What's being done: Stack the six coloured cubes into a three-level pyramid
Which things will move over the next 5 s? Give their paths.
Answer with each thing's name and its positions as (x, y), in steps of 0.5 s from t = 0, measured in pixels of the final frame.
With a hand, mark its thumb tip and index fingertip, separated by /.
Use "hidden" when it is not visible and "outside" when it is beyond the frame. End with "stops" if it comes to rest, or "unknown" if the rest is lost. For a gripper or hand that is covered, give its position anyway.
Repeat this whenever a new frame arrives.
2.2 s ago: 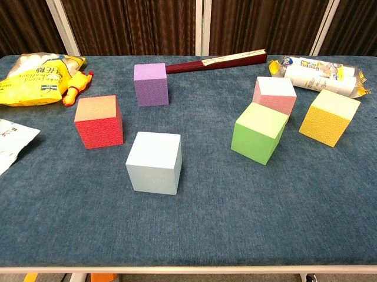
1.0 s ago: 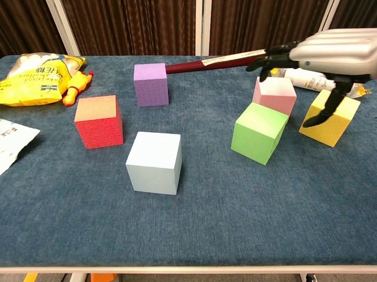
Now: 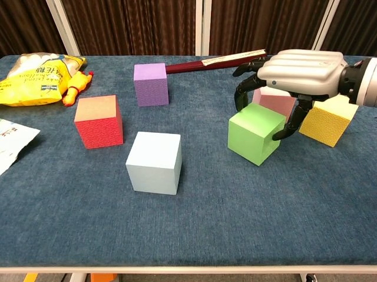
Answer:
green cube: (256, 133) (237, 115) (227, 118) (218, 123) (219, 127) (219, 127) (220, 127) (225, 129) stops
five-fingered robot hand: (273, 138)/(240, 110) (250, 122)/(226, 89) (234, 126)/(217, 92) (225, 131)/(210, 89) (232, 135)/(215, 90) (238, 137)/(219, 97) (237, 145)/(219, 103) (245, 147)/(230, 105) (245, 136)/(228, 96) (219, 146)/(200, 104) (183, 170)/(164, 126)

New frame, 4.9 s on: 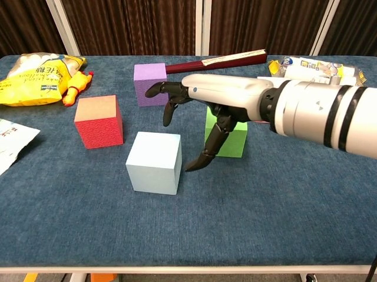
light blue cube: (155, 162) (155, 162) (154, 158) (157, 143) (175, 119) (182, 121) (183, 125) (184, 126) (186, 127) stops
five-fingered robot hand: (186, 170)/(166, 125) (172, 174)/(156, 130) (161, 171)/(149, 129) (159, 152)/(152, 117) (179, 127)/(168, 94) (186, 129)/(174, 97) (188, 132)/(176, 101) (189, 133)/(178, 103) (191, 136)/(179, 104) (193, 139)/(181, 105) (199, 135)/(181, 96)

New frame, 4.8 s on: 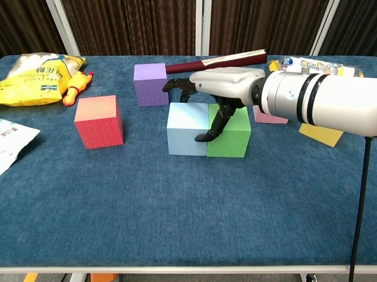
yellow cube: (329, 118) (329, 118) (329, 118) (329, 118) (329, 118) (329, 118) (325, 125) (307, 129) (283, 122) (280, 125) (280, 126)
pink cube: (273, 100) (273, 100) (273, 100) (273, 100) (273, 100) (273, 100) (273, 100) (272, 100) (265, 94) (264, 92) (264, 90)
five-fingered robot hand: (196, 139)/(183, 105) (204, 130)/(178, 82) (251, 106)/(224, 57) (332, 90)/(309, 50) (354, 113)/(318, 71) (350, 126)/(313, 91) (339, 139)/(309, 105) (317, 143)/(294, 107) (290, 136)/(275, 100) (285, 138)/(272, 102) (294, 141)/(272, 90)

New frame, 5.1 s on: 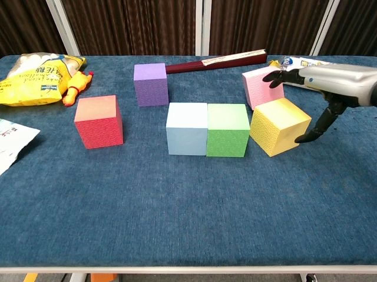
yellow cube: (280, 126) (280, 126) (280, 126) (283, 129) (280, 129) (279, 128) (275, 127) (271, 129) (268, 129) (266, 129) (262, 129)
pink cube: (263, 89) (269, 99) stops
five-fingered robot hand: (296, 141)/(272, 87) (315, 115)/(282, 54) (307, 119)/(269, 61) (309, 138)/(273, 84) (302, 143)/(271, 94) (287, 139)/(268, 101) (278, 136)/(268, 102) (272, 137)/(263, 104) (267, 137)/(259, 105) (265, 137)/(257, 105) (261, 138)/(253, 105)

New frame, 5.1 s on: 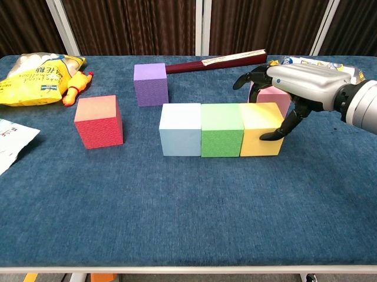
pink cube: (269, 99) (269, 99) (269, 99) (269, 99) (269, 99) (269, 98) (268, 98) (248, 71) (213, 77) (203, 91) (203, 96)
five-fingered robot hand: (260, 138)/(252, 105) (261, 141)/(250, 105) (280, 128)/(260, 84) (313, 95)/(294, 51) (307, 96)/(292, 61) (295, 95)/(285, 64) (280, 99)/(276, 76) (263, 74)/(259, 45) (229, 79)/(224, 47) (216, 94)/(213, 62) (216, 100)/(213, 67)

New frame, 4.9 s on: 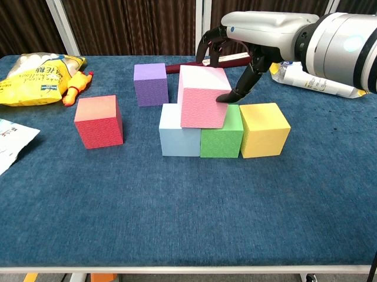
pink cube: (204, 96) (201, 96) (200, 96) (200, 97) (197, 99) stops
five-fingered robot hand: (217, 100)/(213, 67) (214, 100)/(211, 68) (213, 100)/(211, 68) (213, 101)/(211, 68) (217, 107)/(209, 68) (205, 111)/(187, 49) (192, 109)/(176, 48) (197, 106)/(181, 44) (239, 97)/(219, 30) (304, 110)/(287, 48) (285, 133)/(270, 73)

